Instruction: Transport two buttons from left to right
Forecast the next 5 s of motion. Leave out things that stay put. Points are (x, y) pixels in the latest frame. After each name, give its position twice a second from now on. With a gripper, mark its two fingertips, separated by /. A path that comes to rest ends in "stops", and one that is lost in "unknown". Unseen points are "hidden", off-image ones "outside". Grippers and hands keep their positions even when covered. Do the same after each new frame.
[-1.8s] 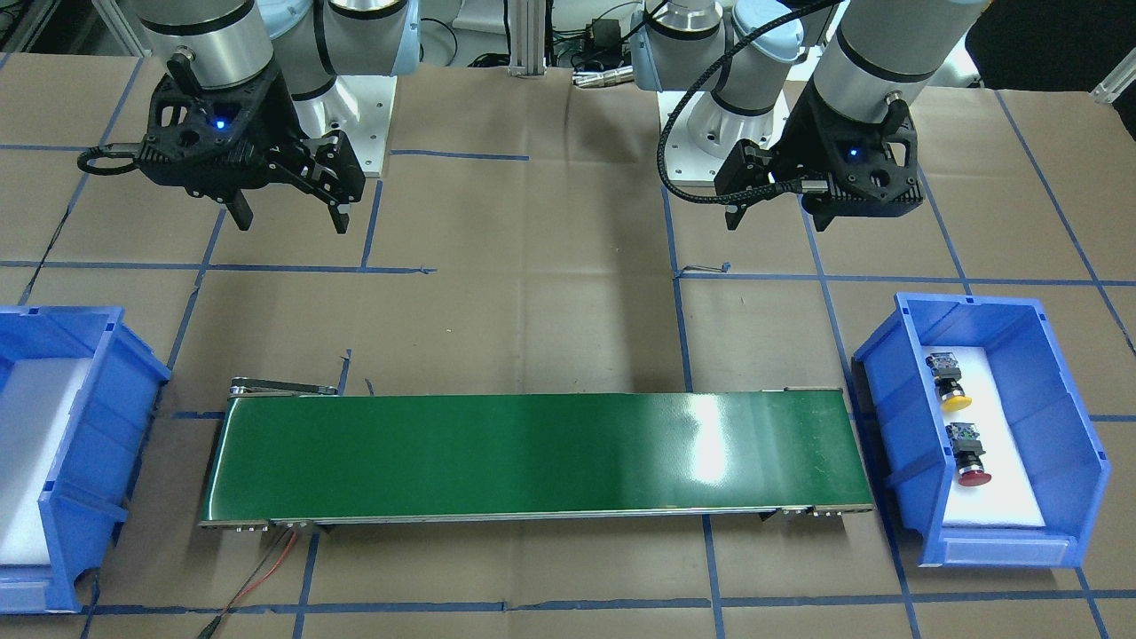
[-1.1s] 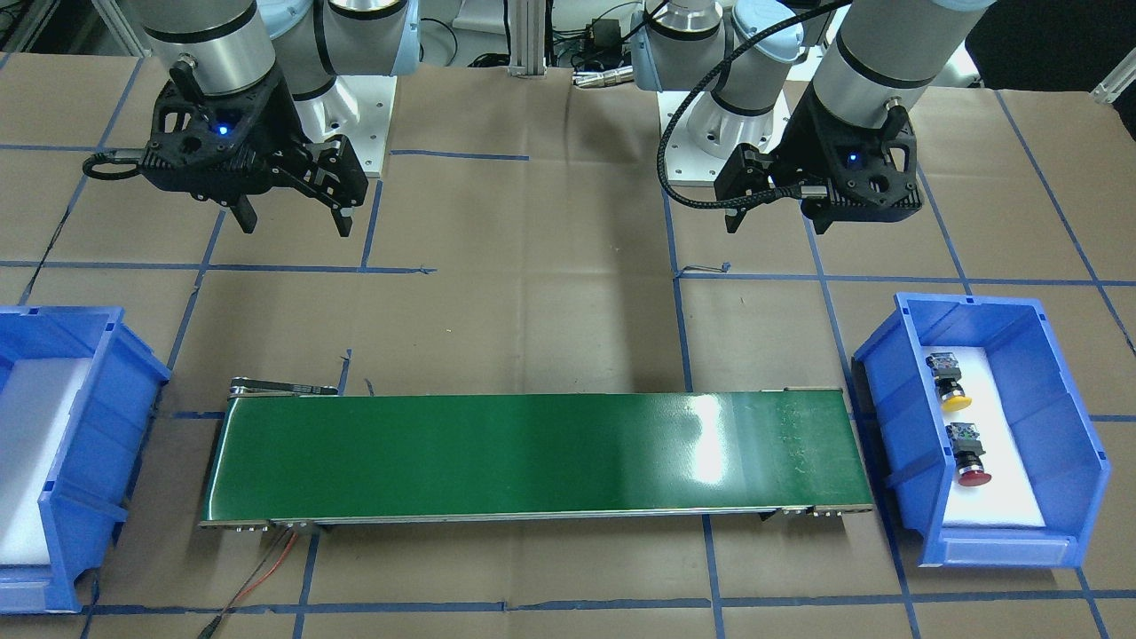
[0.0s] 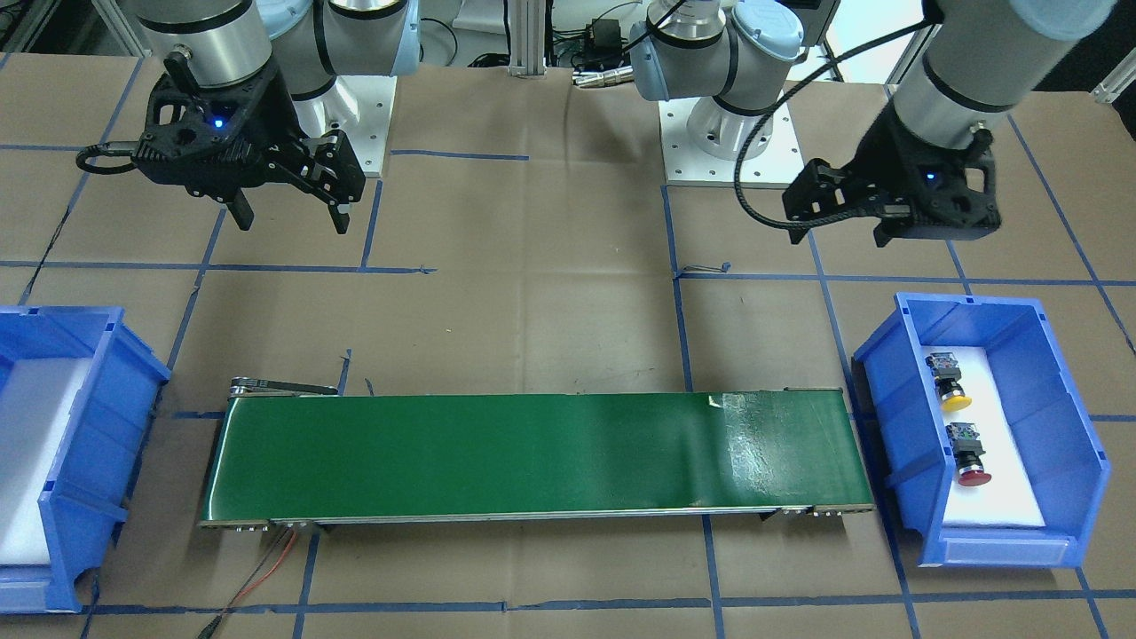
robot's left gripper: (875, 242)/(797, 239) (1014, 261)/(944, 252) (1052, 307)/(987, 299) (1020, 351)/(958, 346) (992, 364)/(932, 360) (977, 376)/(919, 371) (969, 380)/(918, 376) (955, 382)/(931, 380) (1001, 378)/(974, 376) (1051, 352)/(1020, 347) (964, 376)/(929, 369)

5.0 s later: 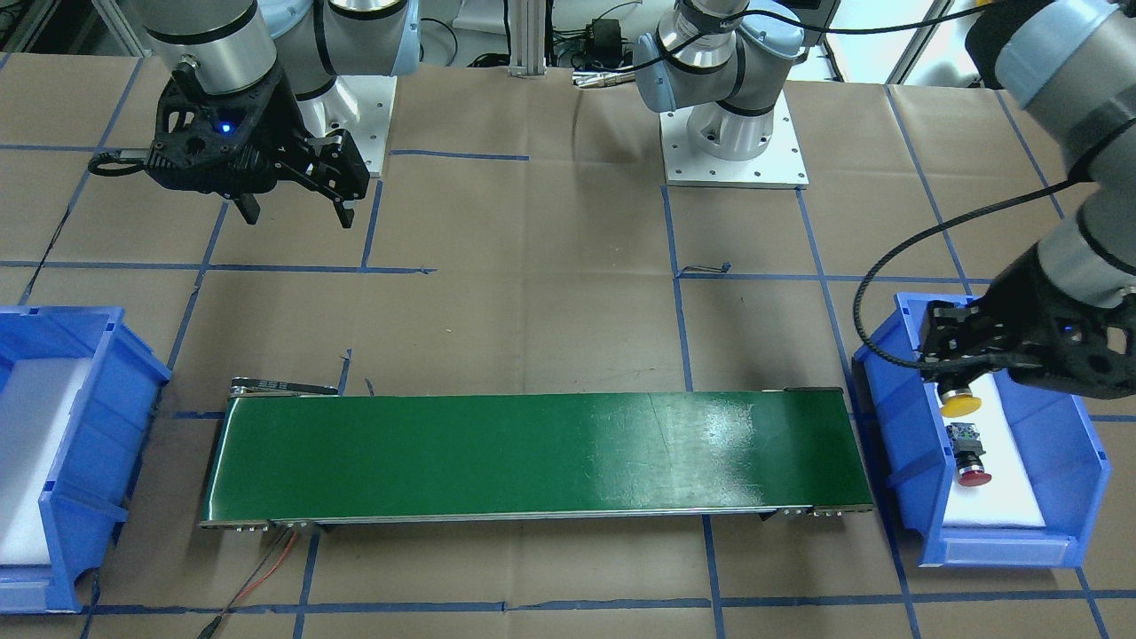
yellow push button: (955, 387) (873, 412) (790, 438) (741, 452) (725, 454) (708, 453) (690, 453) (673, 453) (657, 453) (640, 453) (623, 454)
robot's left gripper: (948, 377)/(913, 371) (803, 401)/(770, 397) (764, 428)/(733, 424) (755, 444)/(723, 440) (788, 440)/(717, 432) (841, 404)/(758, 396) (933, 395)/(849, 391) (1054, 386)/(973, 375) (1082, 387)/(1008, 376) (1055, 403)/(985, 394) (1016, 433)/(951, 425)

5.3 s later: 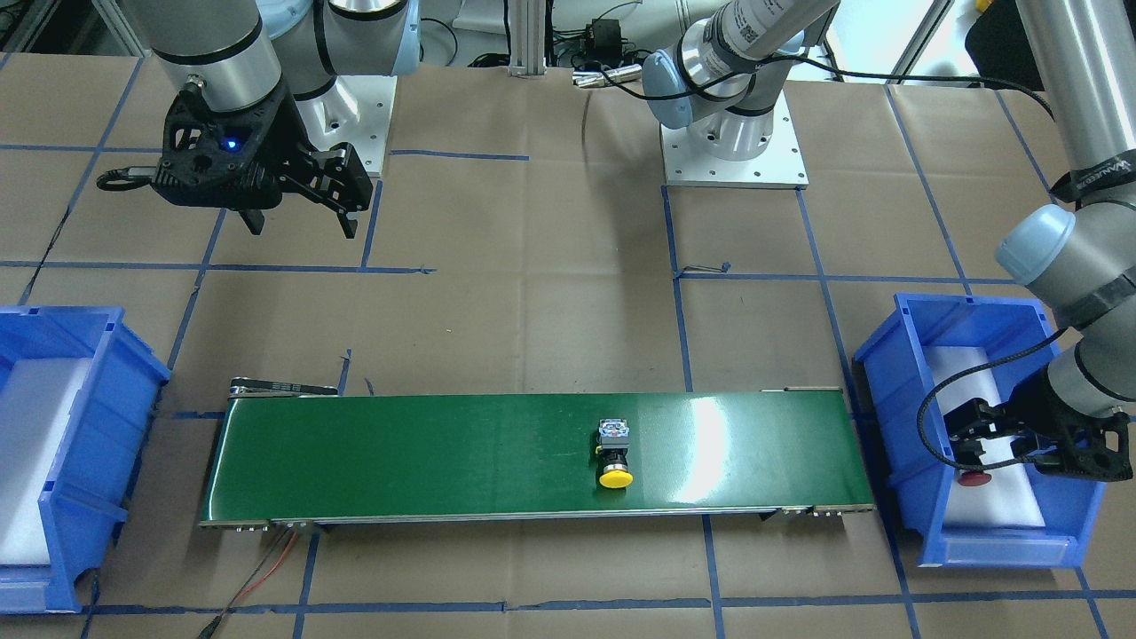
yellow push button: (612, 454) (596, 454) (580, 454) (563, 454) (546, 454) (528, 454) (510, 456) (494, 456) (479, 456) (459, 456) (437, 456)
red push button: (967, 454) (979, 454) (991, 454) (1005, 447) (1020, 431) (1036, 414) (927, 421) (857, 428) (824, 436) (806, 441) (790, 445)
robot's left gripper: (1010, 450)/(946, 442) (1003, 460)/(944, 454) (985, 464)/(957, 461) (1036, 459)/(1006, 455) (1109, 422)/(1076, 418) (1051, 424)/(1017, 419) (928, 428)/(893, 425) (862, 429)/(829, 426) (822, 442)/(793, 439) (812, 446)/(783, 444) (827, 452)/(780, 449)
robot's right gripper: (350, 233)/(265, 230) (350, 234)/(266, 230) (351, 234)/(266, 230) (351, 235)/(266, 231) (351, 238)/(267, 235) (360, 236)/(276, 233) (358, 245)/(274, 242) (359, 309)/(274, 307) (364, 350)/(281, 350) (366, 382)/(285, 382) (366, 384)/(285, 384)

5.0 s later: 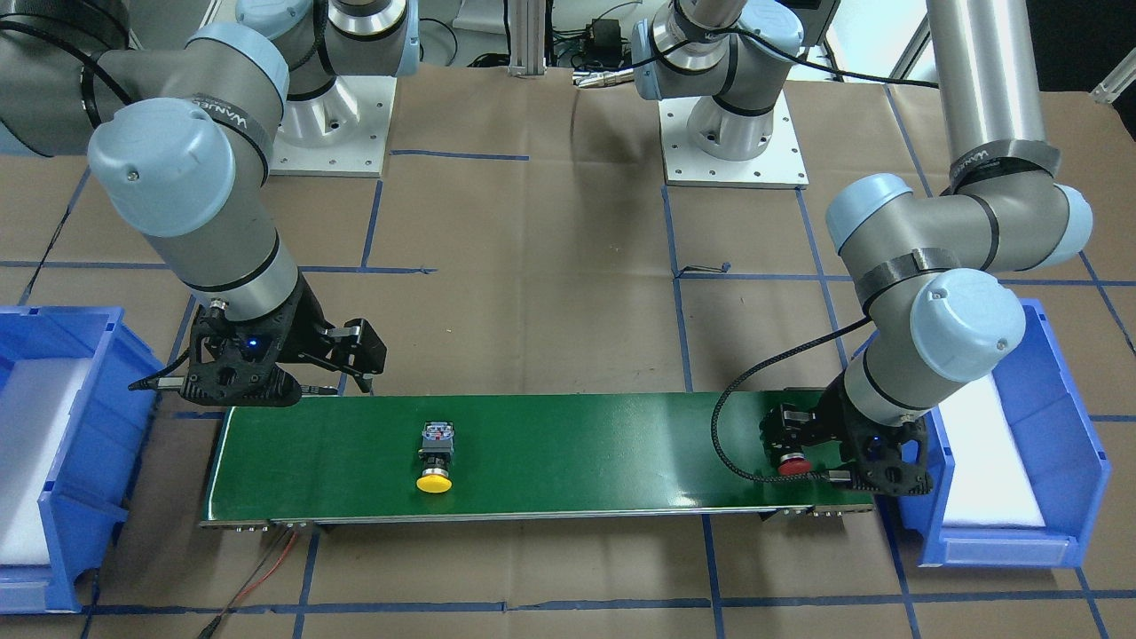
yellow push button: (435, 456) (422, 458) (402, 459) (380, 461) (361, 462) (346, 464) (337, 465) hidden hidden hidden (48, 417)
red push button: (788, 446) (774, 442) (755, 443) (736, 443) (719, 444) (705, 444) (689, 444) (671, 445) (654, 445) (636, 446) (619, 446)
robot's left gripper: (833, 453)/(780, 450) (869, 439)/(792, 433) (845, 340)/(762, 334) (832, 260)/(751, 254) (823, 249)/(744, 243) (830, 253)/(749, 247) (835, 258)/(753, 254) (836, 257)/(754, 254) (835, 253)/(752, 251) stops
robot's right gripper: (366, 384)/(285, 384) (367, 384)/(286, 383) (372, 394)/(292, 394) (381, 432)/(305, 431) (385, 444)/(312, 443) (383, 448)/(313, 446) (335, 456)/(302, 454) (190, 447)/(152, 442) outside (5, 413)/outside (74, 422)/(42, 423)

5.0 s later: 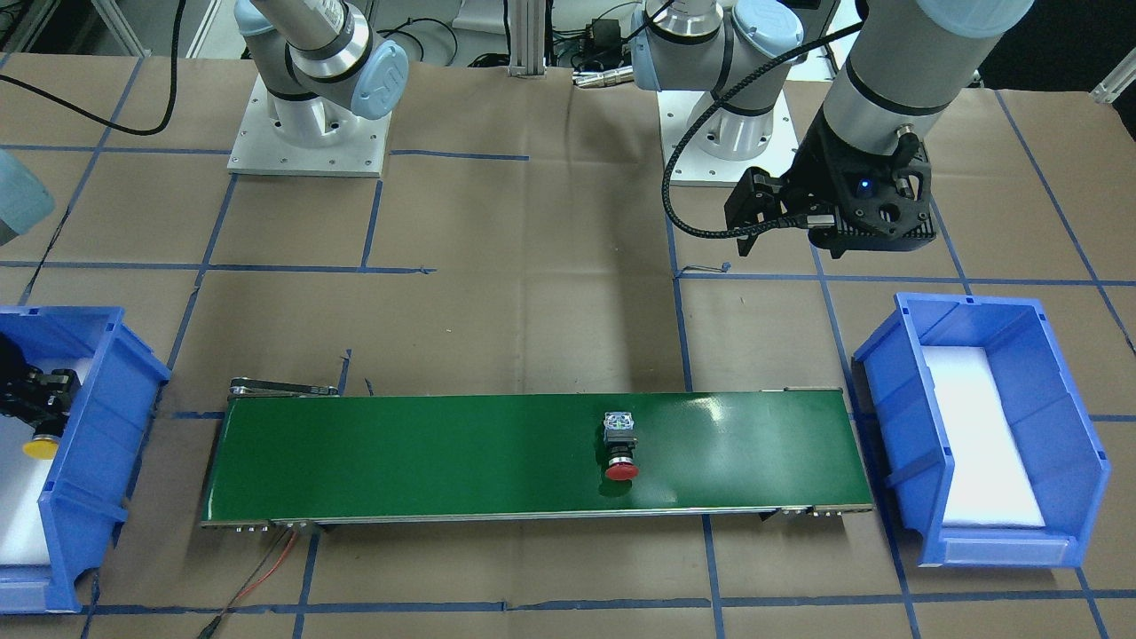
red push button: (618, 446) (601, 446) (584, 447) (566, 447) (548, 447) (531, 448) (515, 449) (500, 449) (485, 449) (471, 449) (457, 449)
robot's right gripper: (76, 421)/(44, 422) (80, 414)/(48, 414) (75, 409)/(43, 409) (83, 405)/(12, 405) (15, 401)/outside outside (80, 375)/outside (217, 369)/(117, 361) (246, 366)/(148, 359) (265, 368)/(173, 362) (298, 385)/(212, 384)

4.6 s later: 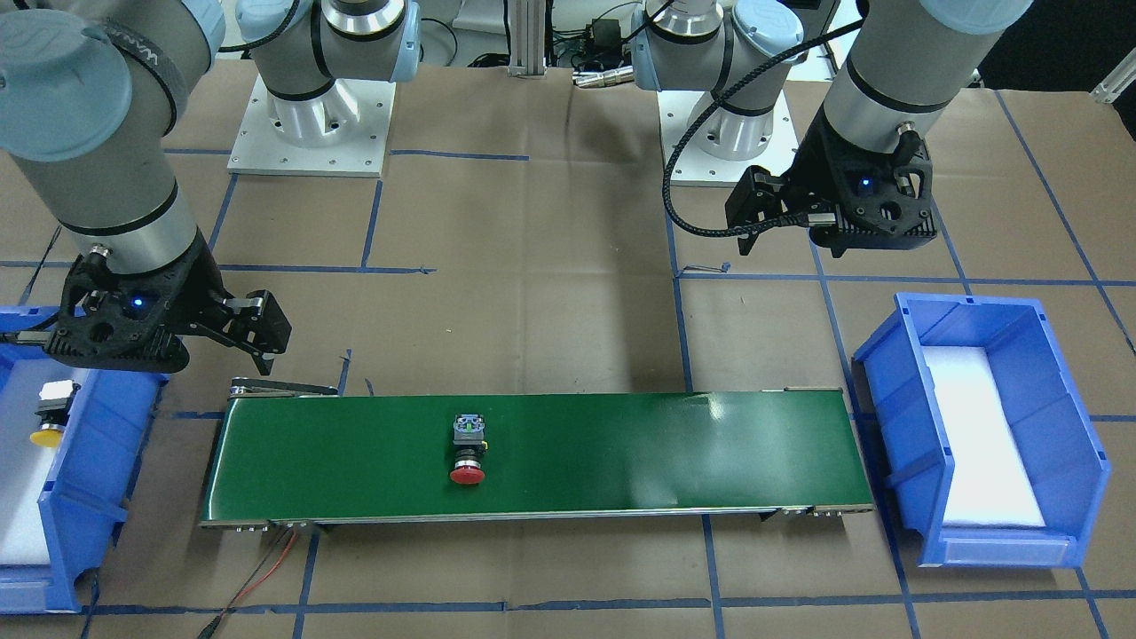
red push button: (467, 449) (454, 449) (436, 450) (417, 451) (401, 451) (386, 452) (372, 452) (356, 454) (340, 456) (257, 446) (165, 435)
robot's right gripper: (270, 371)/(179, 366) (307, 393)/(223, 392) (337, 416)/(257, 418) (347, 428)/(270, 431) (360, 433)/(285, 437) (364, 435)/(289, 439) (365, 437)/(292, 440) (367, 439)/(295, 442) (370, 442)/(299, 444) (357, 445)/(314, 447) (300, 431)/(264, 432)

